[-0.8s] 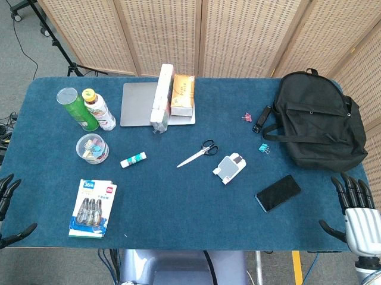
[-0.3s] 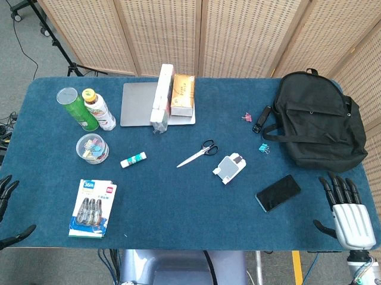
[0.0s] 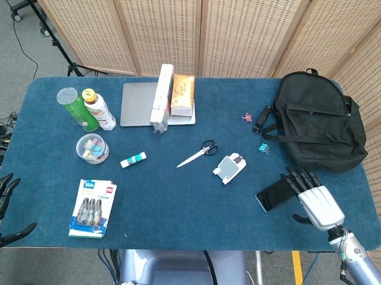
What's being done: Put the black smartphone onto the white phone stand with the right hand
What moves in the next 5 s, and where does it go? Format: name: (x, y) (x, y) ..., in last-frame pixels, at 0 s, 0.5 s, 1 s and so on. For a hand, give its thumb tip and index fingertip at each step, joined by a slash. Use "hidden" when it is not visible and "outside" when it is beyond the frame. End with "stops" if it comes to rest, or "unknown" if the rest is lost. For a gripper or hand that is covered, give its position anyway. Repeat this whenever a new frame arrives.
black smartphone: (277, 194) (277, 194) (277, 194) (277, 194) (277, 194) (282, 191) (279, 180) (266, 160) (254, 150) (247, 150) (241, 154)
left robot hand: (36, 223)/(20, 179) (44, 221)/(33, 178) (46, 220)/(36, 176) (47, 220)/(37, 176) (48, 220)/(37, 176) (48, 221)/(39, 177) (49, 221)/(39, 178) (48, 221)/(37, 177) stops
right robot hand: (293, 216)/(281, 175) (292, 216)/(265, 182) (290, 214)/(266, 181) (286, 211)/(264, 182) (282, 208)/(263, 182) (283, 203)/(268, 180) (282, 192)/(267, 170) (268, 175)/(249, 155) (252, 164)/(229, 150) (250, 162)/(221, 149) (247, 165)/(217, 149)

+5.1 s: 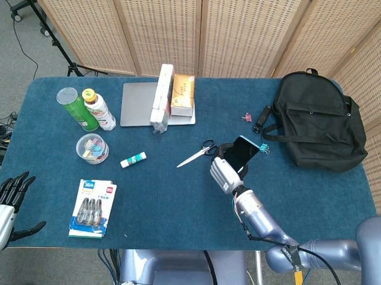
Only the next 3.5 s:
black smartphone: (239, 156) (233, 161) (230, 164) (228, 166) (228, 163) stops
right robot hand: (246, 166)/(217, 150) (240, 170)/(214, 153) (239, 173)/(213, 155) (238, 174)/(210, 156) (239, 173)/(205, 154) (242, 176)/(203, 155) (238, 172)/(202, 154) (293, 170)/(278, 142)

